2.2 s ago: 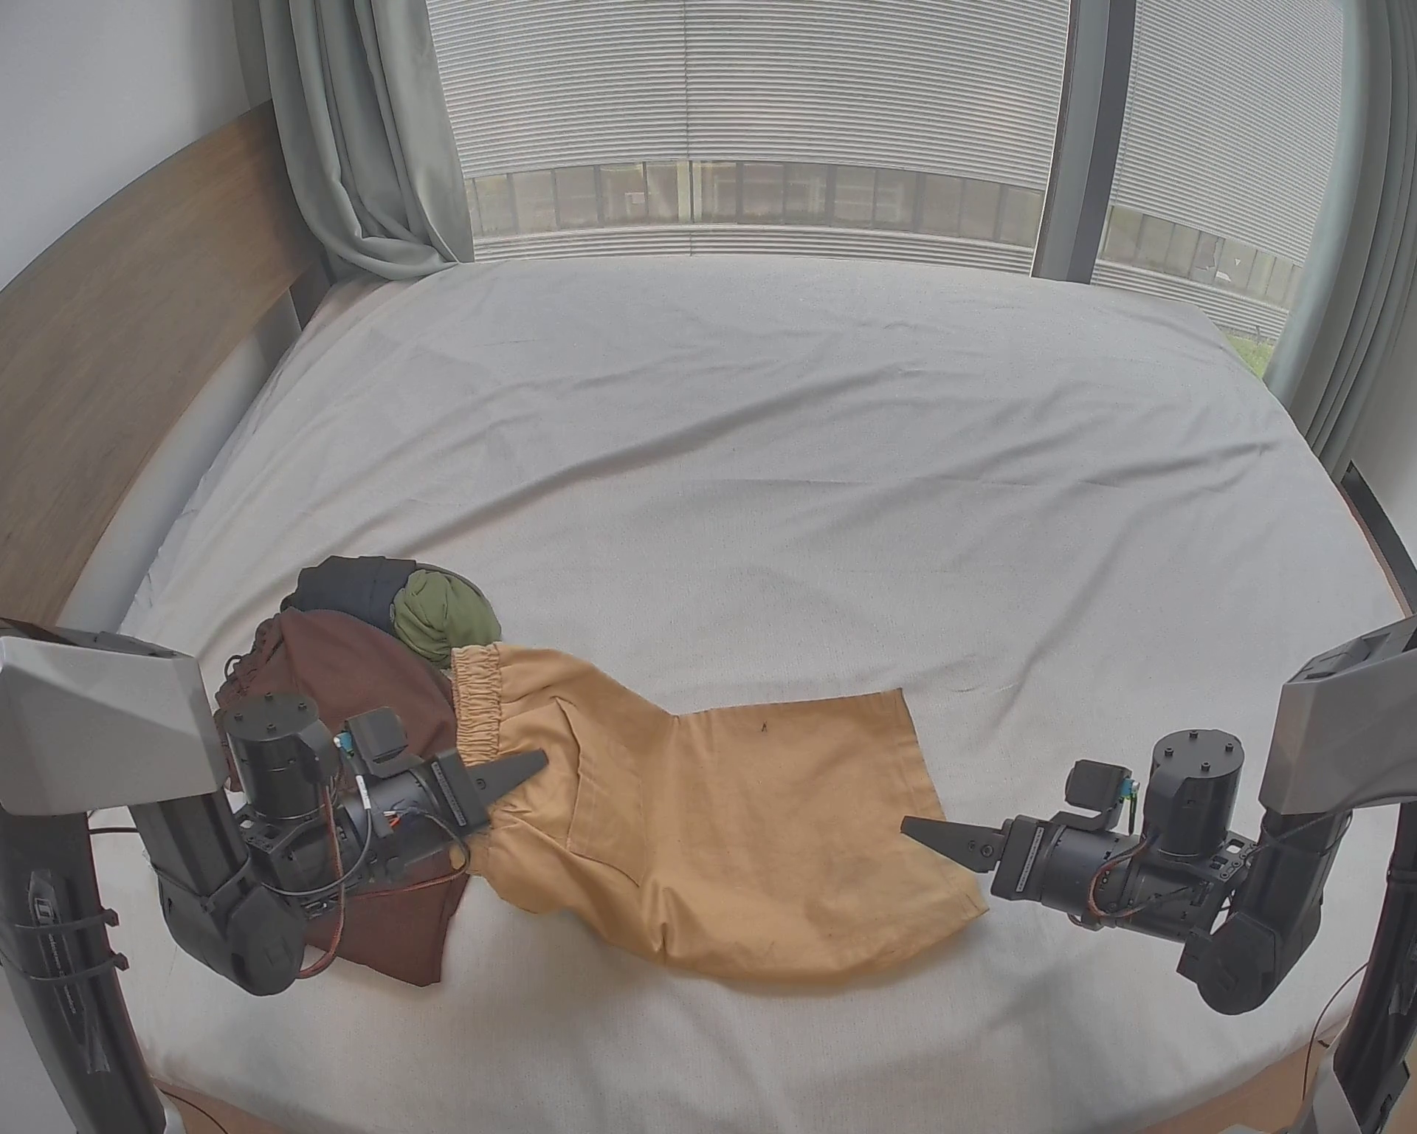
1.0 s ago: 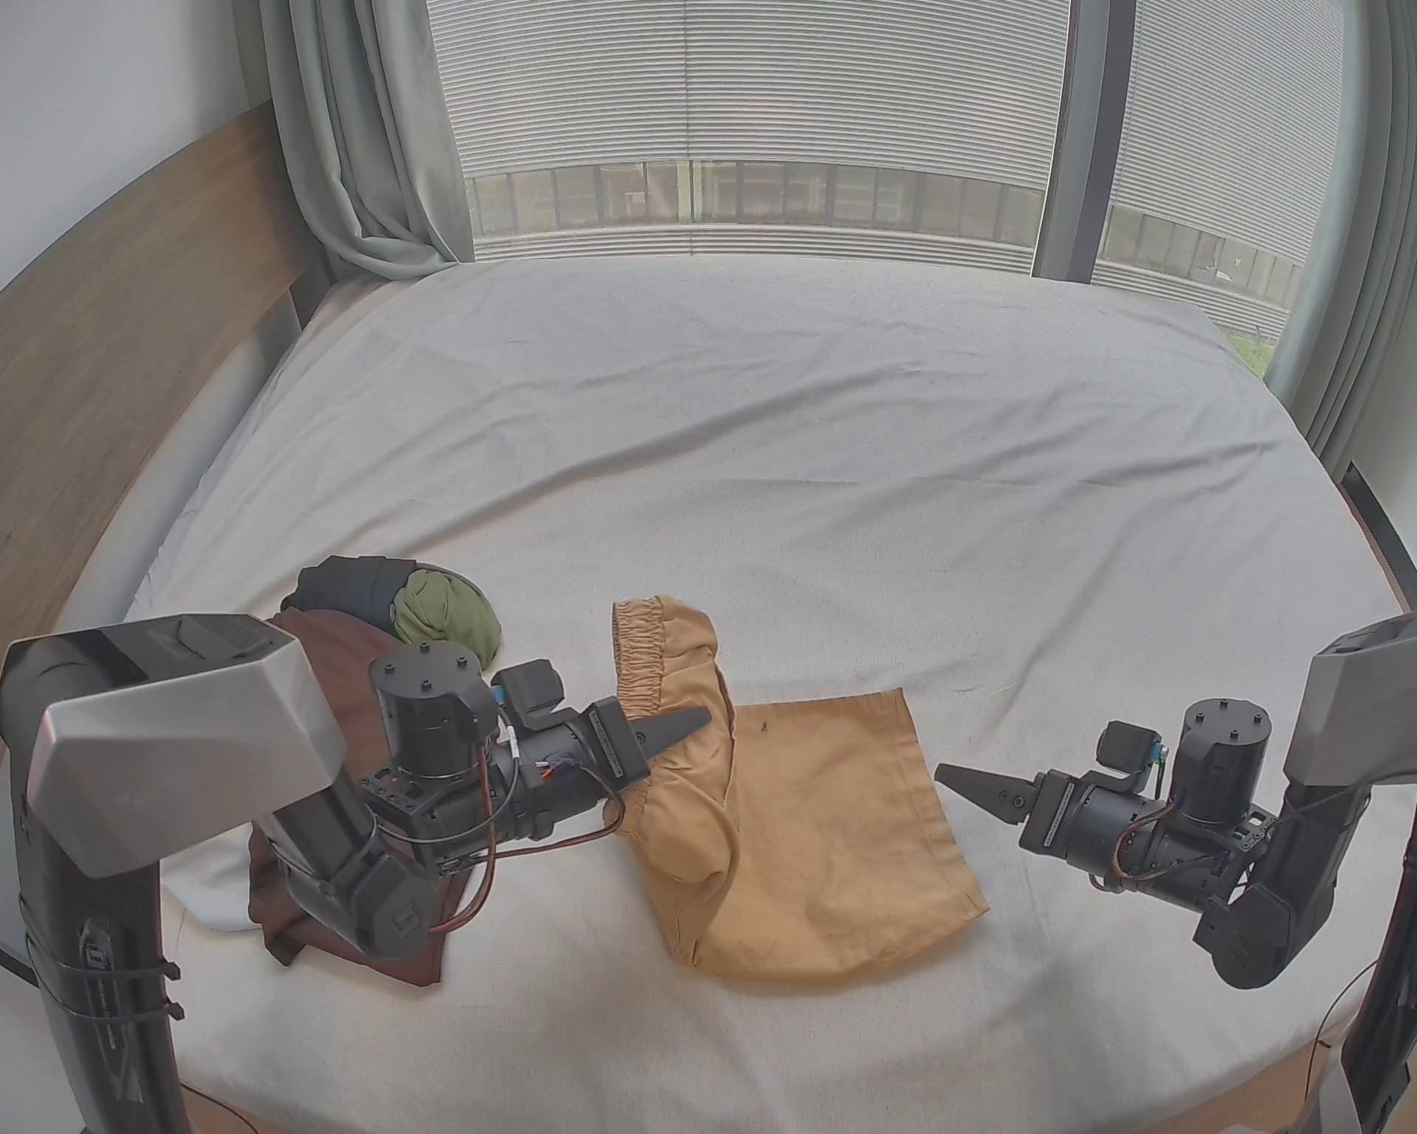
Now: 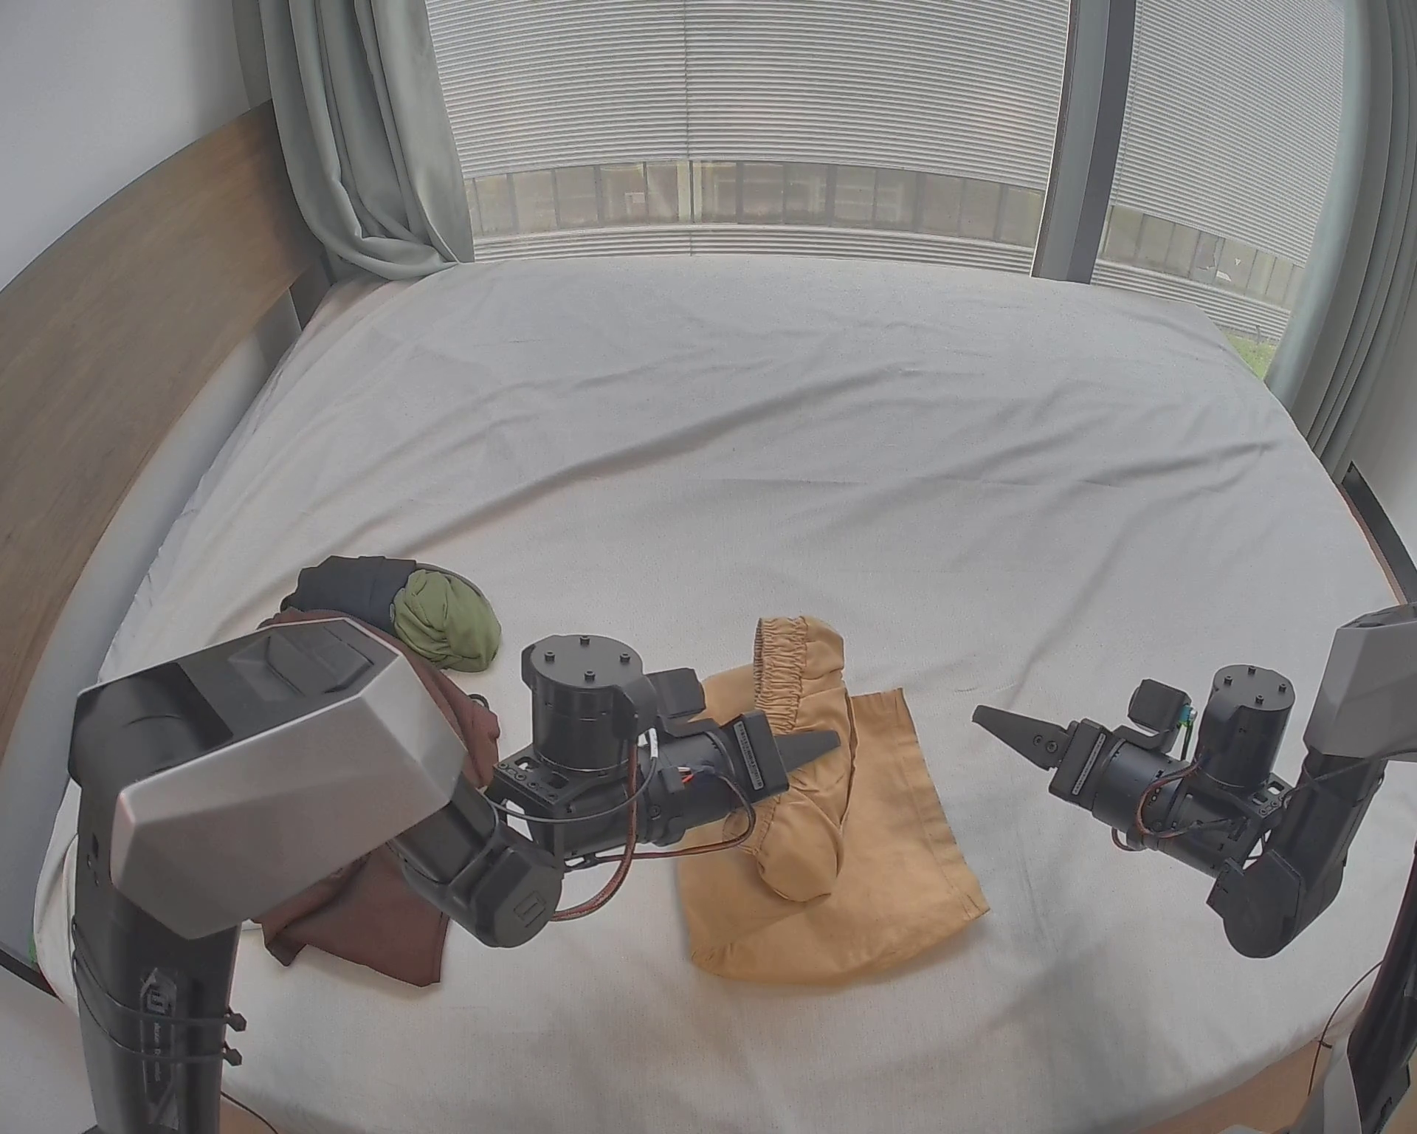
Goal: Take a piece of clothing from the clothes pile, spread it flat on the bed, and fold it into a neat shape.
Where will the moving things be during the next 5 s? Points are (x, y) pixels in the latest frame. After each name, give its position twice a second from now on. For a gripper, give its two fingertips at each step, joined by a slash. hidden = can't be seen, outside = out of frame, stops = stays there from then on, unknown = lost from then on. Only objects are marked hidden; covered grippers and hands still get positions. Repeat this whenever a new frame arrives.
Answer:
robot's left gripper: (822, 740)/(832, 735) (828, 760)/(860, 746) (786, 781)/(863, 753) (695, 771)/(769, 744) (568, 749)/(638, 733) (469, 763)/(535, 767) (392, 755)/(463, 784) (377, 765)/(451, 820) (381, 774)/(455, 827) stops
robot's right gripper: (982, 709)/(1033, 736) (983, 707)/(1034, 734) (977, 717)/(1029, 743) (962, 736)/(1016, 759) (952, 746)/(1007, 768) (947, 755)/(1003, 776) (938, 780)/(997, 800) (937, 806)/(998, 827) (927, 843)/(989, 864) (895, 870)/(957, 894) (881, 866)/(945, 890)

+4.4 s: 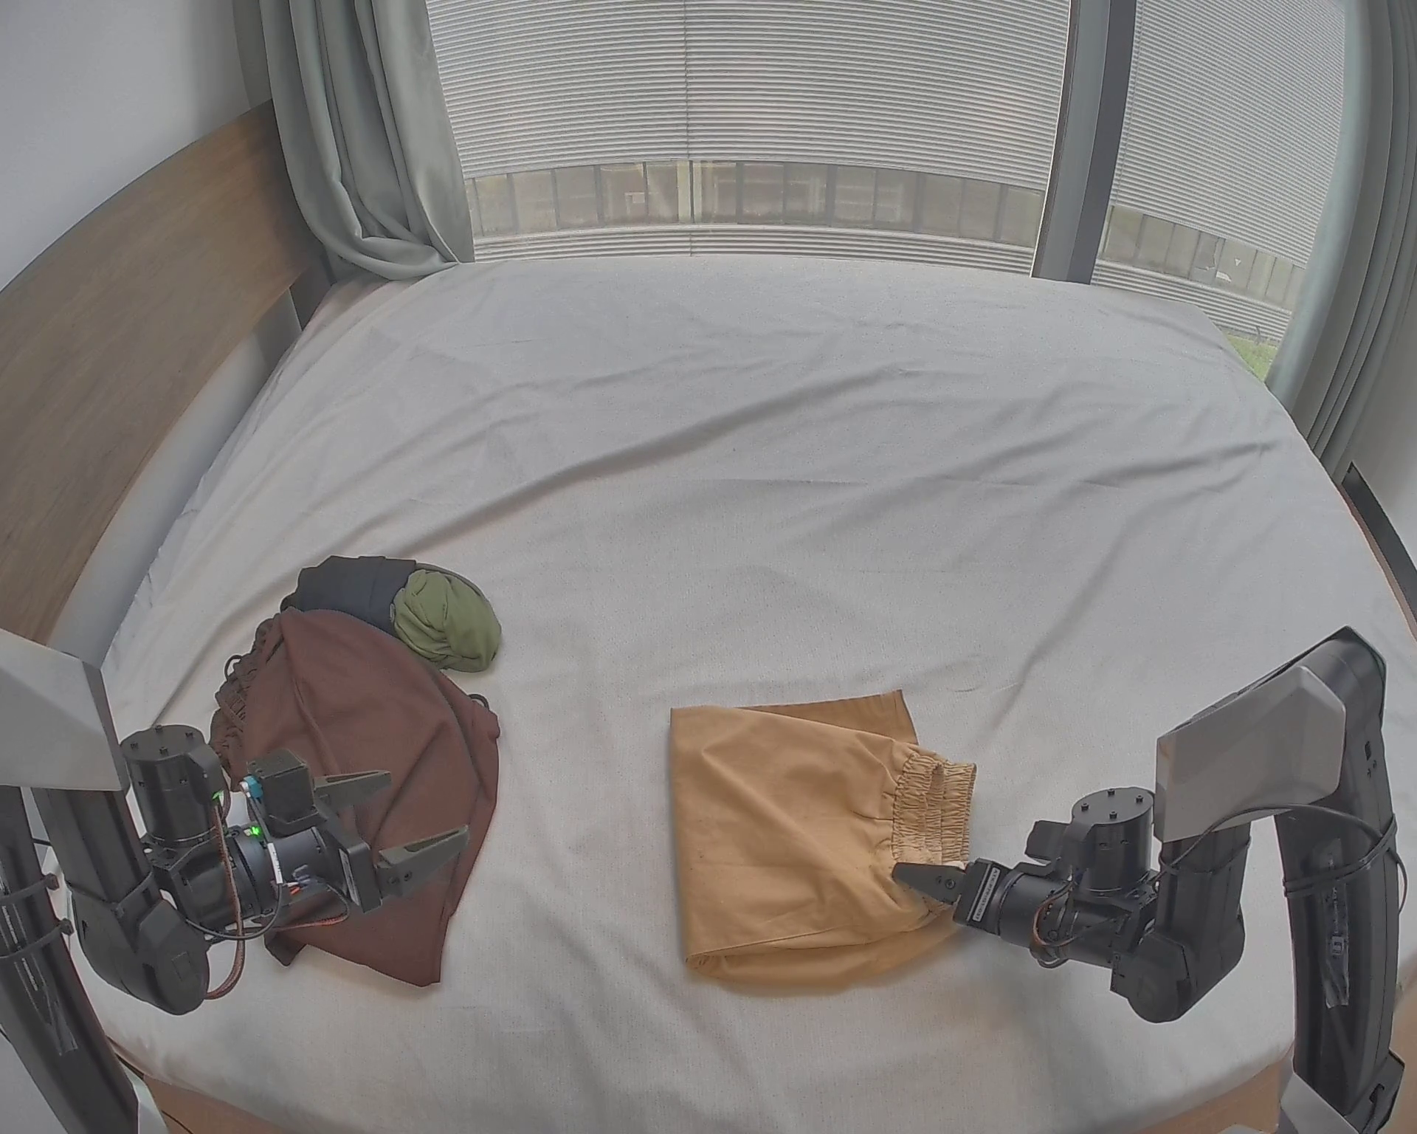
tan shorts: (817, 844) (817, 844) (818, 844) (819, 844) (814, 824) (808, 801) (801, 773) (791, 730) (780, 687) (769, 641) (755, 597)
robot's right gripper: (900, 866)/(962, 889) (881, 870)/(944, 894) (902, 877)/(921, 884) (903, 879)/(920, 885) (890, 875)/(907, 881) (870, 819)/(886, 824) (859, 714)/(873, 720) (841, 660)/(855, 667) (824, 616)/(839, 624) (809, 556)/(825, 567) (794, 508)/(809, 521)

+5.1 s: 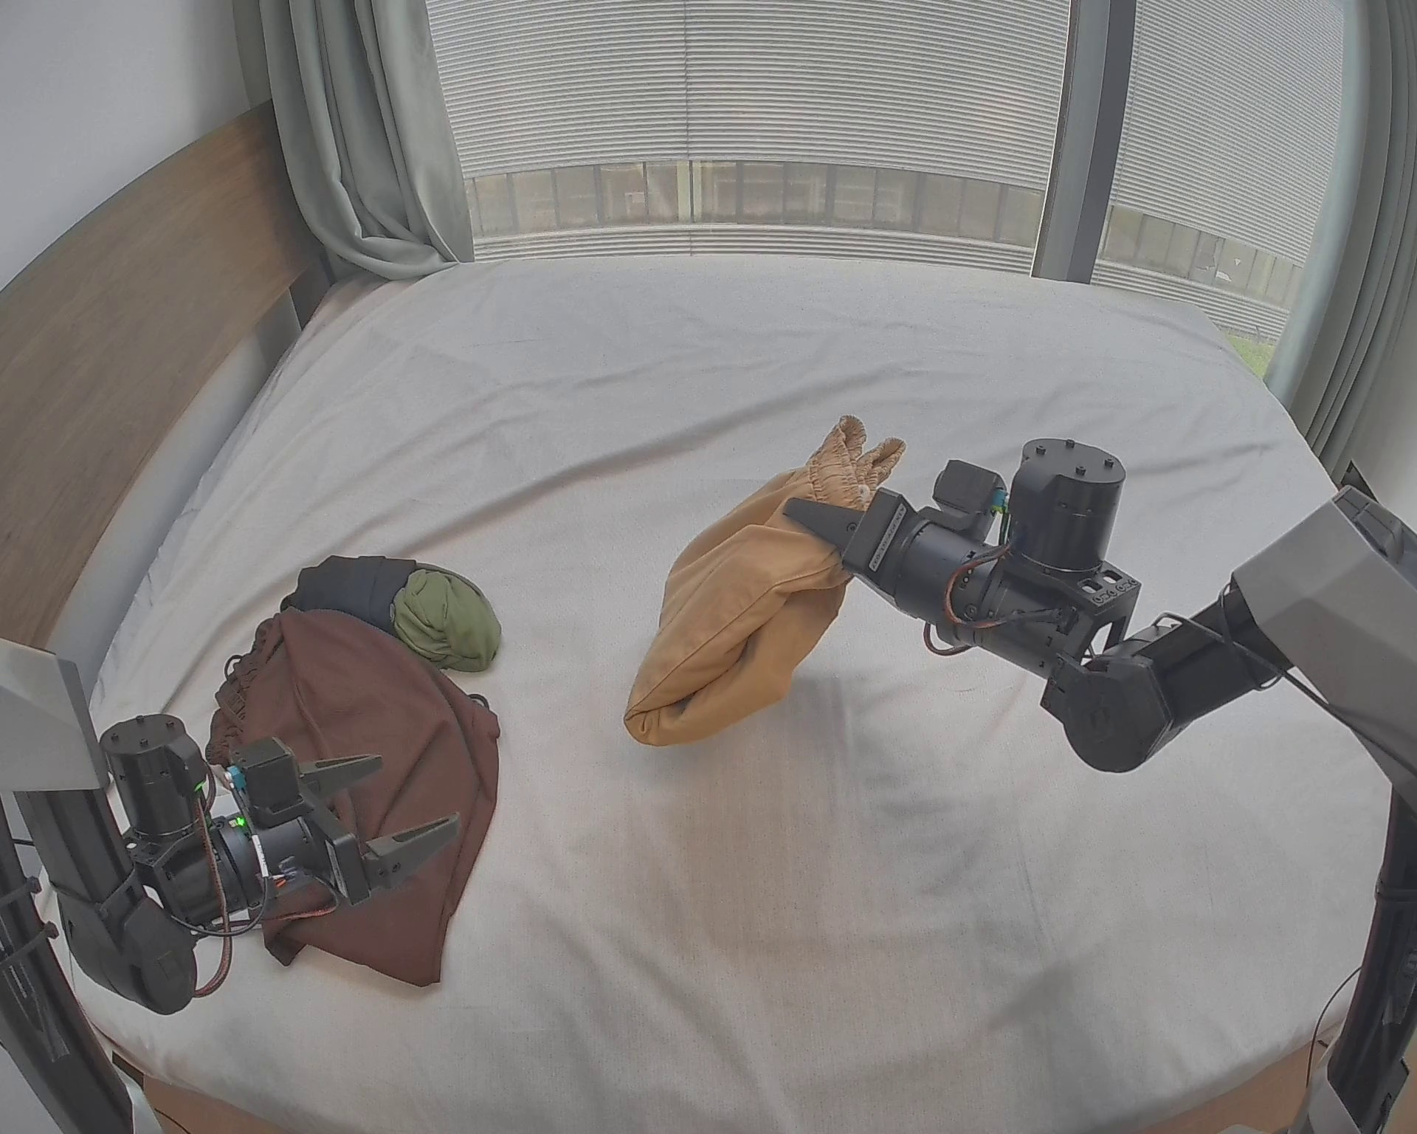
tan shorts: (753, 591) (745, 578) (733, 560) (738, 570) (755, 627) (775, 645) stops
robot's right gripper: (792, 504)/(808, 516) (781, 495)/(797, 507) (758, 481)/(774, 493) (758, 482)/(774, 494) (812, 577)/(827, 587) (829, 637)/(859, 653) (875, 589)/(937, 620) (850, 525)/(916, 559) (806, 575)/(874, 604) (800, 639)/(868, 663) (810, 620)/(877, 647)

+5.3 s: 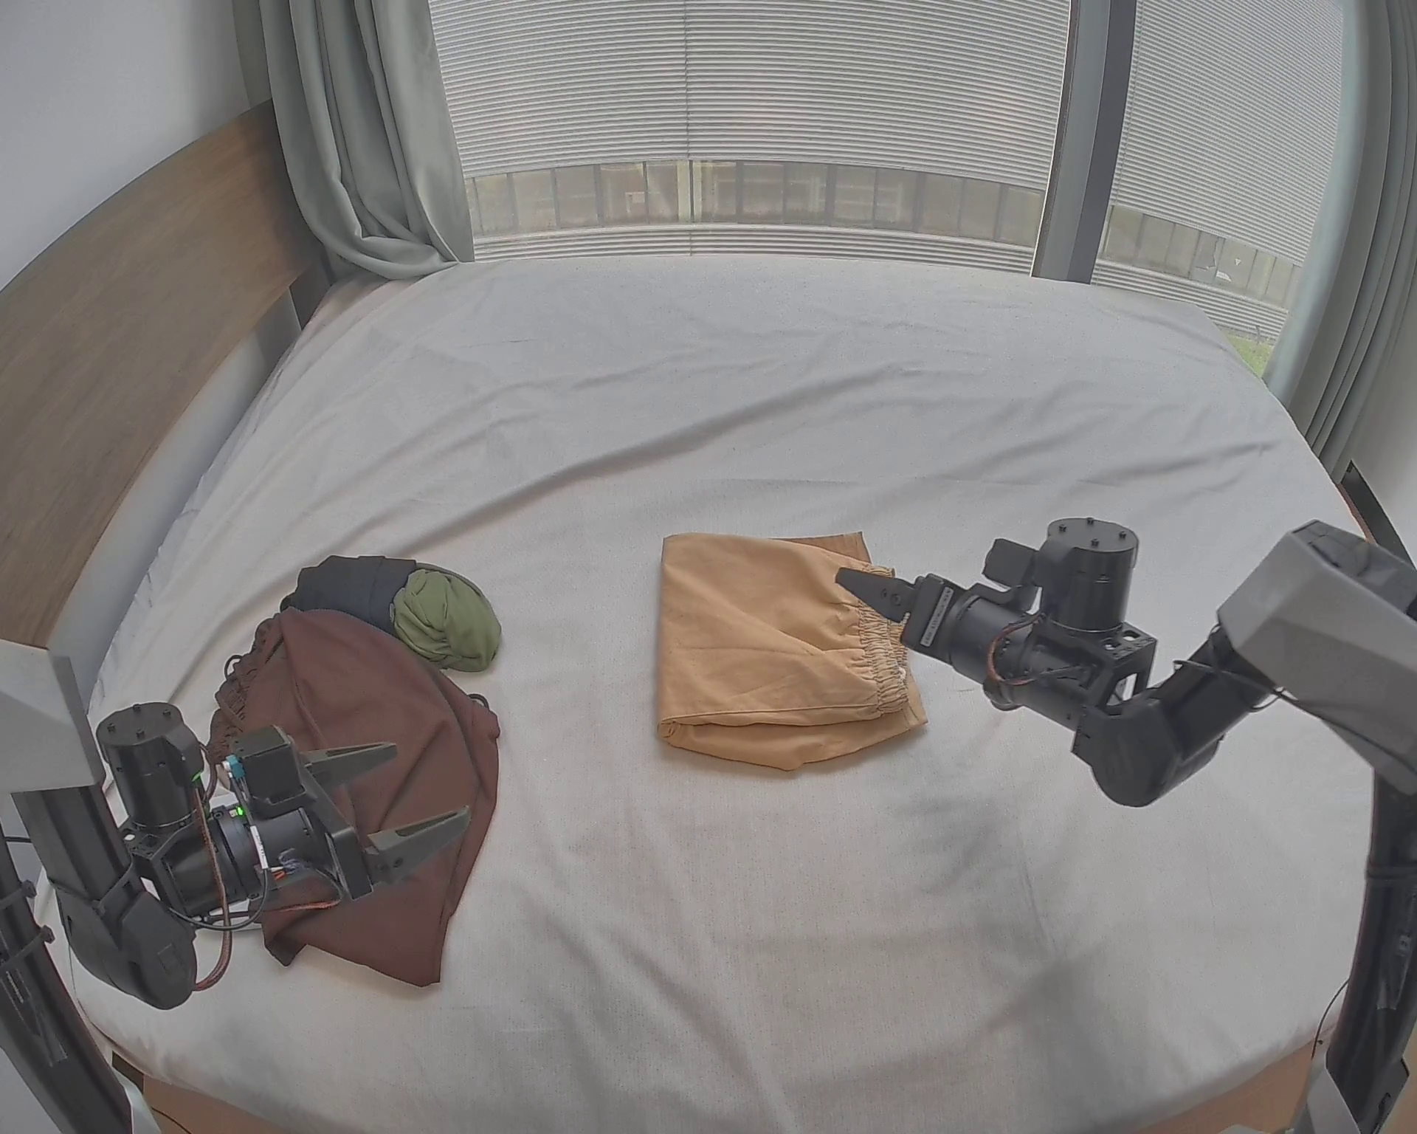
robot's left gripper: (394, 748)/(462, 811) (476, 762)/(545, 858) (432, 761)/(509, 891) (284, 780)/(366, 908) (177, 906)/(273, 1052) (153, 992)/outside (97, 953)/(217, 1073) (92, 949)/(212, 1066) (66, 941)/(175, 1019) stops
robot's right gripper: (844, 572)/(915, 603) (1024, 560)/(1097, 576) (1188, 641)/(1244, 642) (1357, 629)/(1387, 628) outside (1380, 885)/outside (1374, 897)/outside (1369, 901)/outside (1368, 902)/outside (1362, 909)/outside (1342, 938)/(1414, 892)

